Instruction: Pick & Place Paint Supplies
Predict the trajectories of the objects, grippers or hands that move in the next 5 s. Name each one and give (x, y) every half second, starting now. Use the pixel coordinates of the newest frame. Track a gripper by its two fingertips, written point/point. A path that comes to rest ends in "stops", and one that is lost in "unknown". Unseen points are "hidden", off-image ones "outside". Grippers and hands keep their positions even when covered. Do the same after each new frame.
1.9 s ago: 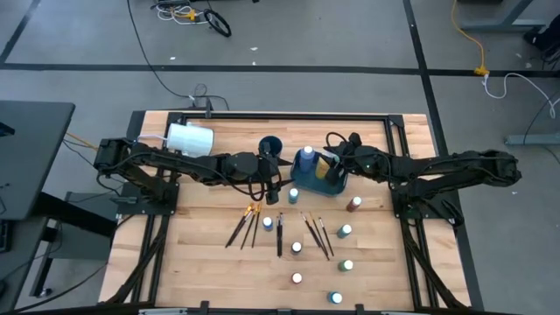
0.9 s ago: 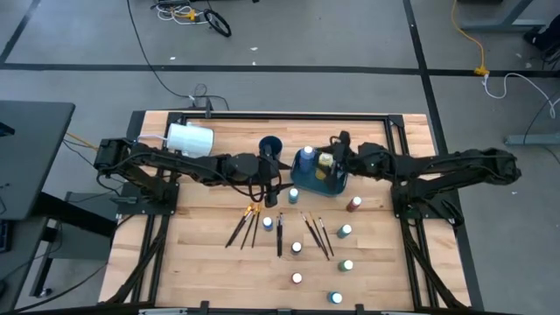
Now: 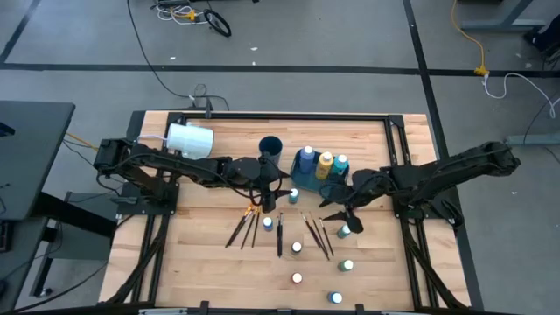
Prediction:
robot's right gripper: (324, 220)/(320, 207) (358, 213)/(356, 200) (357, 211)/(355, 196) (356, 211)/(354, 199) (354, 211)/(353, 205) (337, 190)/(336, 183) (334, 185)/(335, 179) (337, 185)/(339, 178) (339, 188)/(341, 181) (336, 187)/(339, 177) (337, 187)/(340, 176)

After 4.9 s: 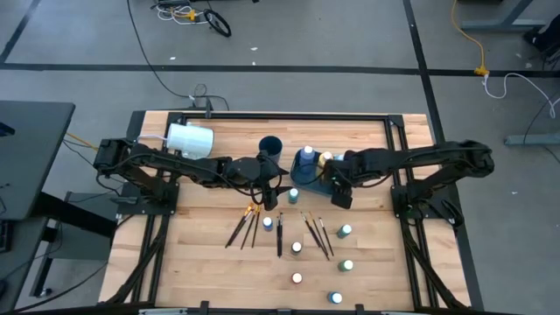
robot's right gripper: (337, 189)/(340, 178) (331, 190)/(332, 178) (344, 230)/(338, 218) (346, 244)/(339, 232) (347, 239)/(340, 228) (351, 235)/(343, 223) (352, 231)/(348, 225) (348, 226)/(347, 223) (350, 232)/(346, 221) (343, 241)/(339, 229) (339, 237)/(335, 227)

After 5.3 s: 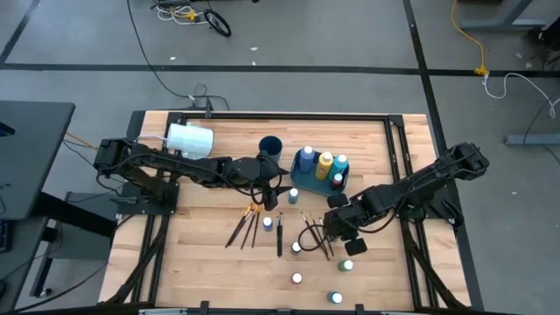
robot's left gripper: (289, 173)/(292, 187) (289, 174)/(292, 188) (289, 174)/(292, 188) (289, 174)/(292, 188) (289, 174)/(292, 188) (289, 174)/(292, 188) (289, 178)/(291, 192) (296, 185)/(298, 199) (295, 188)/(298, 201) (294, 186)/(297, 199) (303, 186)/(305, 193)
robot's right gripper: (336, 235)/(334, 228) (322, 193)/(321, 186) (335, 194)/(335, 187) (336, 194)/(336, 187) (336, 195)/(335, 185) (332, 192)/(330, 181) (330, 190)/(330, 178) (324, 189)/(325, 177) stops

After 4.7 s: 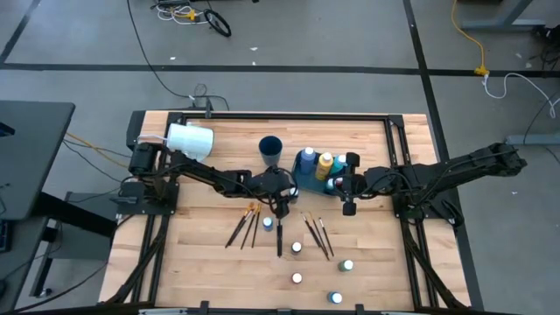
small turquoise paint bottle: (293, 194) (308, 187) (297, 169) (295, 171) (302, 176) (309, 180) (316, 184) (316, 184) (316, 184) (316, 184) hidden
robot's left gripper: (295, 187)/(298, 196) (311, 178)/(313, 186) (300, 160)/(304, 167) (296, 162)/(300, 168) (296, 161)/(300, 167) (295, 161)/(300, 169) (298, 161)/(303, 169) (316, 182)/(315, 194) (313, 180)/(313, 190) (282, 161)/(283, 169) (269, 162)/(270, 170)
robot's right gripper: (324, 189)/(325, 177) (324, 189)/(325, 177) (324, 189)/(324, 177) (324, 189)/(324, 177) (324, 189)/(324, 177) (324, 188)/(324, 176) (323, 189)/(324, 177) (323, 189)/(324, 176) (323, 188)/(324, 176) (309, 194)/(311, 182) (308, 200)/(311, 190)

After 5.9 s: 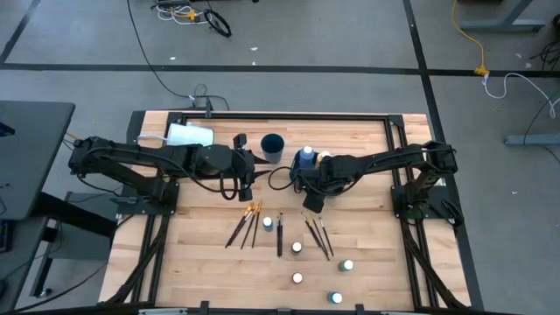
small blue paint bottle: (268, 224) (268, 224) (268, 224) (268, 224) (268, 224) (268, 224) hidden hidden hidden hidden (298, 168)
robot's left gripper: (270, 163)/(270, 170) (270, 162)/(271, 170) (270, 163)/(271, 171) (269, 210)/(266, 218) (272, 217)/(267, 231) (272, 217)/(268, 230) (273, 220)/(271, 227) (294, 198)/(292, 206) (306, 170)/(306, 178) (299, 170)/(299, 177) (299, 162)/(300, 170)
robot's right gripper: (314, 192)/(318, 182) (318, 192)/(322, 182) (318, 205)/(321, 195) (309, 215)/(311, 204) (307, 216)/(309, 205) (307, 216)/(309, 205) (314, 213)/(316, 202) (327, 203)/(328, 192) (330, 198)/(330, 186) stops

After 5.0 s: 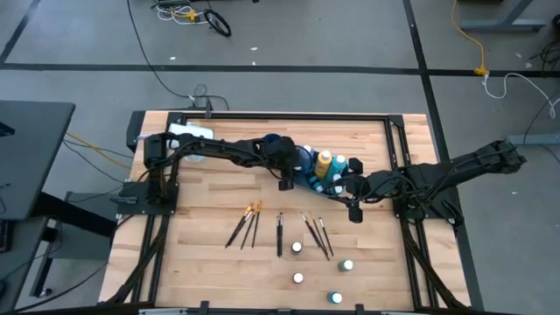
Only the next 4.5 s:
small black paint bottle: (296, 249) (296, 249) (296, 249) (296, 249) (296, 249) (296, 249) (296, 247) (299, 240) (301, 233) (303, 228)
robot's left gripper: (299, 162)/(300, 170) (301, 157)/(302, 168) (309, 191)/(306, 203) (305, 233)/(299, 246) (302, 236)/(298, 251) (300, 236)/(296, 250) (301, 238)/(297, 253) (301, 241)/(298, 255) (302, 239)/(301, 247) (312, 201)/(313, 209)
robot's right gripper: (328, 197)/(328, 185) (327, 199)/(327, 188) (322, 212)/(320, 200) stops

